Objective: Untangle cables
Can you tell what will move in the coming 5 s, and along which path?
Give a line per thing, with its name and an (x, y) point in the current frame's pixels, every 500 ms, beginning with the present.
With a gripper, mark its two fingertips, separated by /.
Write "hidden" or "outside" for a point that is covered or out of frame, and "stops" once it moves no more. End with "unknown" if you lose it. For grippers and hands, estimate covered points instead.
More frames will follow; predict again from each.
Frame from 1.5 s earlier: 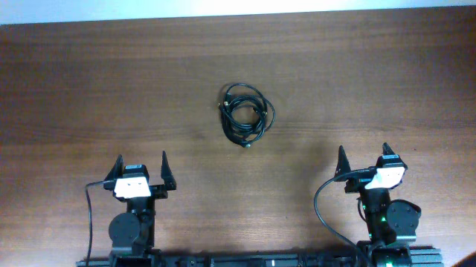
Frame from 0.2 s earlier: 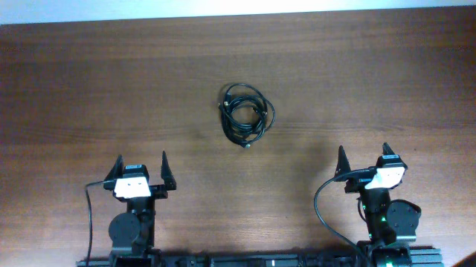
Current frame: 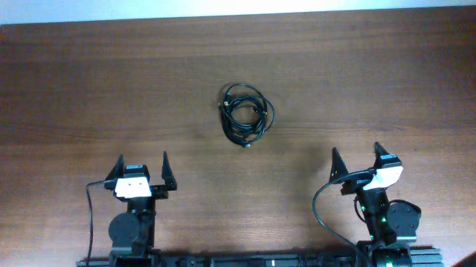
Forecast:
thick black cable: (244, 118) (244, 118) (244, 118) (244, 118) (243, 119) (240, 108) (247, 114) (243, 117) (241, 117) (249, 94) (262, 84)
black cable with gold plug: (248, 113) (248, 113) (248, 113) (248, 113) (246, 114) (243, 105) (235, 120) (231, 121) (231, 121) (243, 123) (244, 128)
thin black cable: (246, 116) (246, 116) (246, 116) (246, 116) (245, 118) (242, 108) (250, 115) (249, 120) (248, 120) (256, 121) (257, 124)
robot's left gripper: (124, 156)/(164, 153) (127, 137)/(176, 150) (176, 82)/(208, 98) (169, 102)/(201, 96) (163, 105)/(196, 98) (163, 105)/(196, 98) (163, 105)/(196, 98) (169, 104)/(203, 99) (159, 105)/(192, 96) (175, 115)/(208, 108) (176, 116)/(209, 109)
robot's right gripper: (334, 149)/(371, 144) (315, 172)/(341, 143) (322, 122)/(350, 104) (256, 101)/(283, 97) (258, 122)/(265, 122) (246, 104)/(246, 104) (236, 75)/(242, 76) (251, 118)/(276, 115) (249, 133)/(249, 133) (228, 9)/(228, 9) outside

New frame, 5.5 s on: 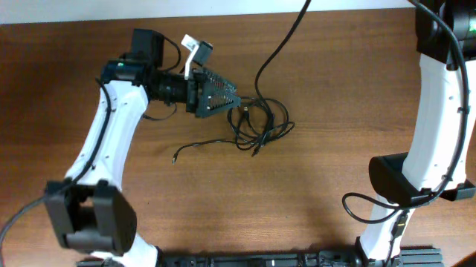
thick black cable: (271, 78) (265, 80) (270, 80) (249, 75) (222, 66) (217, 46) (153, 49) (157, 30) (149, 52) (190, 54) (202, 65)
black cable with gold plug: (244, 131) (244, 132) (244, 133) (244, 130) (243, 121) stops
thin black cable: (258, 127) (258, 129) (258, 132) (257, 124) (256, 121) (254, 117) (224, 125) (212, 133) stops
robot's left gripper: (236, 86)/(239, 100) (249, 77)/(253, 96) (260, 92)/(261, 95) (236, 61)/(236, 61) (197, 15)/(197, 15) outside outside outside outside (168, 6)/(168, 6) (181, 16)/(181, 16)
robot's right gripper: outside outside outside outside (287, 22)/(322, 34) (239, 62)/(276, 49) (253, 83)/(265, 81) (239, 90)/(270, 87) (225, 96)/(258, 92) (196, 71)/(223, 45) (208, 62)/(235, 39)

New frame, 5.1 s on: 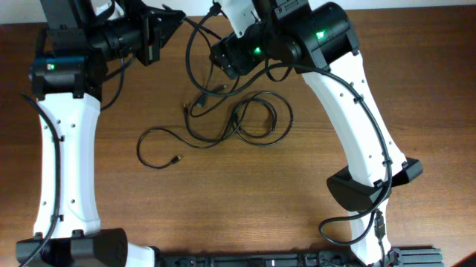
thick black cable: (205, 68) (208, 66) (206, 68) (205, 78) (175, 77) (110, 53) (59, 78) (50, 88) (50, 91) (51, 93) (57, 93)
robot's left gripper: (183, 17)/(183, 17) (178, 14)/(177, 9) (179, 28)/(178, 11) (176, 25)/(176, 12) outside outside (49, 8)/(49, 8) (27, 69)/(52, 55) (54, 118)/(85, 102) (65, 131)/(91, 119) (81, 124)/(81, 124)
robot's right gripper: (213, 58)/(237, 39) (225, 53)/(226, 53) (209, 36)/(209, 36) (192, 41)/(192, 41) (203, 64)/(235, 52) (220, 78)/(257, 66) (222, 83)/(260, 71) stops

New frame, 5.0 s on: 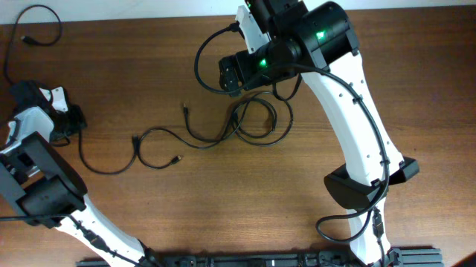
thick black cable: (57, 96) (58, 44) (65, 48) (71, 56) (74, 61) (72, 60) (68, 55) stops
robot's left gripper: (81, 125)/(81, 125) (51, 35)/(51, 35) (33, 16)/(33, 16) (52, 71)/(61, 58) (143, 66)/(164, 61) (150, 72)/(150, 72) (87, 26)/(111, 14) (164, 62)/(182, 53) (232, 95)/(247, 101) (235, 110)/(248, 114) (240, 116)/(251, 121)
robot's right gripper: (222, 85)/(260, 73) (222, 85)/(260, 73) (222, 85)/(259, 74) (222, 85)/(259, 74) (221, 86)/(259, 74) (230, 80)/(268, 69) (230, 80)/(268, 69) (288, 49)/(329, 44) (336, 38)/(378, 37) stops

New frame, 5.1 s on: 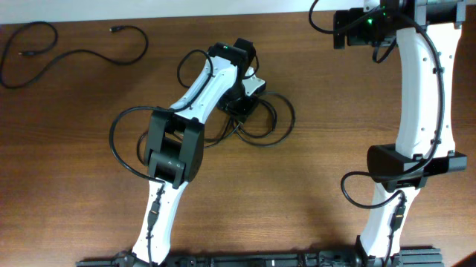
black cable with gold plug: (247, 121) (240, 74) (231, 40) (223, 33) (214, 26) (199, 22) (207, 41) (244, 37) (168, 67) (92, 98) (50, 115)
thin black cable: (212, 133) (212, 123) (207, 113) (198, 107) (190, 100) (189, 99) (196, 108) (202, 109) stops
robot's left gripper: (245, 120)/(245, 120) (252, 71)/(252, 71) outside outside (212, 1)/(212, 1) outside outside outside outside outside (5, 86)/(5, 86)

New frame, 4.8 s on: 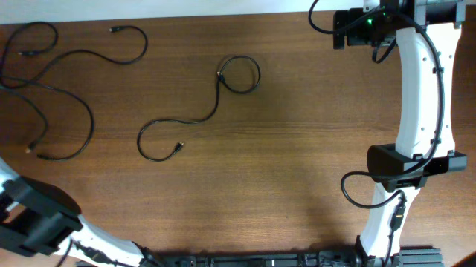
black cable with gold plug: (46, 116) (57, 115) (59, 119) (59, 119) (59, 119) (59, 119) (61, 121) stops
robot's left gripper: outside (16, 85)/(16, 85) (17, 127)/(16, 107) (16, 125)/(19, 108) (36, 118)/(44, 104) (48, 115)/(51, 107) (41, 116)/(46, 104) (47, 128)/(47, 128) (55, 125)/(55, 125) (51, 130)/(61, 109) (76, 132)/(81, 127)

